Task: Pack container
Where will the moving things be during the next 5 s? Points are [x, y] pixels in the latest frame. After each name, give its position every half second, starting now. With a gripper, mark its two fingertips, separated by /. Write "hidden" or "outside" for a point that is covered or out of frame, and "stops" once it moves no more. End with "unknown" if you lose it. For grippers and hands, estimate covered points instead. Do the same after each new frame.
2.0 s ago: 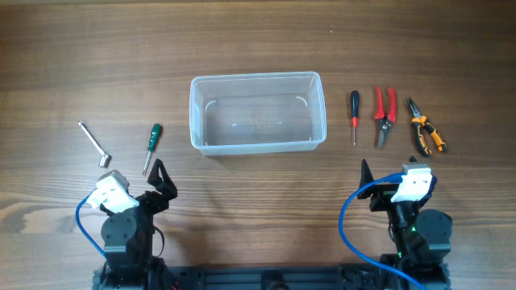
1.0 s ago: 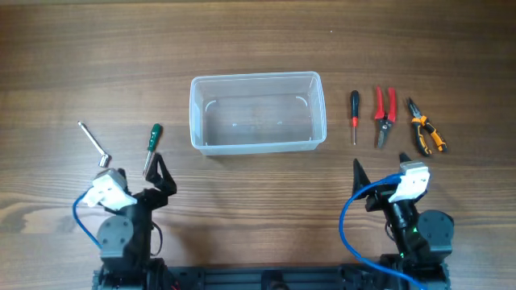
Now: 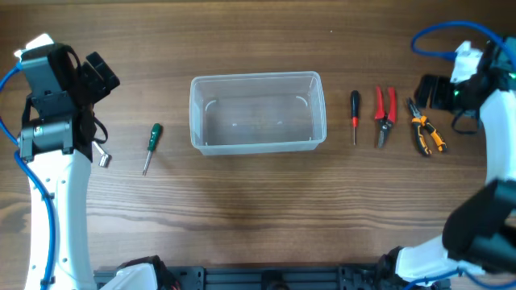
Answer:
orange and black pliers: [427, 129] [427, 129] [427, 129] [363, 117] [255, 100] [253, 101] [277, 107] [285, 106] stops
robot's right gripper: [416, 94]/[457, 100] [411, 129]/[446, 126] [406, 142]/[423, 142] [411, 113]/[414, 114] [241, 99]/[242, 96] [293, 101]/[294, 99] [295, 110]/[295, 108] [297, 112]/[298, 109] [299, 77]/[318, 54] [401, 79]/[427, 84] [386, 106]/[404, 111]

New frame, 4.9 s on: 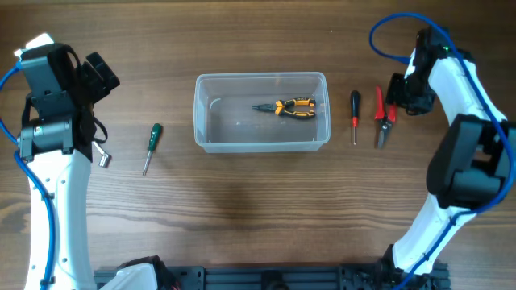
red-handled snips: [385, 116] [385, 116] [386, 114] [393, 79] [315, 96] [280, 121] stops
robot's right gripper: [389, 103]/[406, 108] [390, 106]/[398, 108] [393, 107]/[394, 107] [401, 62]/[403, 63] [257, 74]/[257, 72] [270, 119]/[270, 118] [279, 102]/[286, 88] [370, 75]/[392, 80] [353, 109]/[369, 113] [361, 111]/[365, 112] [349, 36]/[354, 35]

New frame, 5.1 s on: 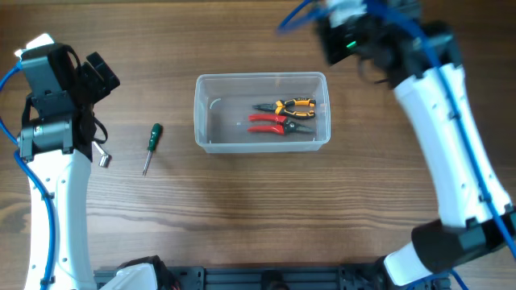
robot's left gripper: [55, 90]/[98, 65] [55, 90]/[97, 65] [55, 90]/[98, 65] [57, 90]/[99, 65] [116, 117]/[154, 109] [147, 129]/[175, 138] [142, 136]/[166, 141] [151, 136]/[157, 138] [193, 71]/[194, 72] [258, 118]/[258, 120] [225, 68]/[243, 100]
robot's right gripper: [310, 33]/[315, 30] [268, 130]/[268, 126] [266, 103]/[275, 85] [411, 41]/[452, 53] stops

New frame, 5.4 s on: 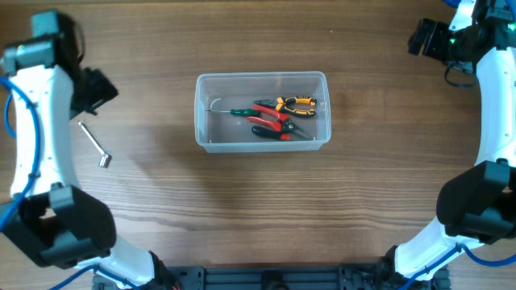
silver socket wrench: [95, 145] [95, 145] [95, 145] [96, 151] [123, 149] [190, 137] [243, 127] hidden hidden hidden hidden
robot's left gripper: [70, 122]/[106, 100] [78, 148]/[92, 125] [85, 162]/[104, 144] [92, 148]/[97, 143] [109, 113]/[109, 113] [263, 85]/[263, 85] [246, 119]/[247, 127] [179, 28]/[217, 64] outside/[38, 61] stops
robot's right gripper: [410, 41]/[450, 54] [410, 41]/[450, 54] [410, 41]/[450, 54] [410, 41]/[450, 54] [410, 41]/[450, 54] [410, 41]/[450, 54] [410, 41]/[450, 54] [412, 34]/[452, 48] [475, 7]/outside [442, 122]/[512, 120] [383, 162]/[433, 156]

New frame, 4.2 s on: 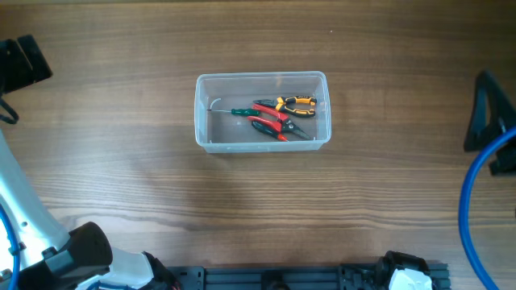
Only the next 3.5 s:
robot's left gripper: outside/[39, 61] outside/[39, 61] outside/[39, 61] outside/[40, 61] [24, 81]/[86, 71] [139, 151]/[183, 159] [149, 165]/[191, 173] [145, 166]/[188, 172]
robot's right gripper: [481, 70]/outside [453, 116]/outside [358, 174]/[401, 164] [350, 180]/[389, 170] stops

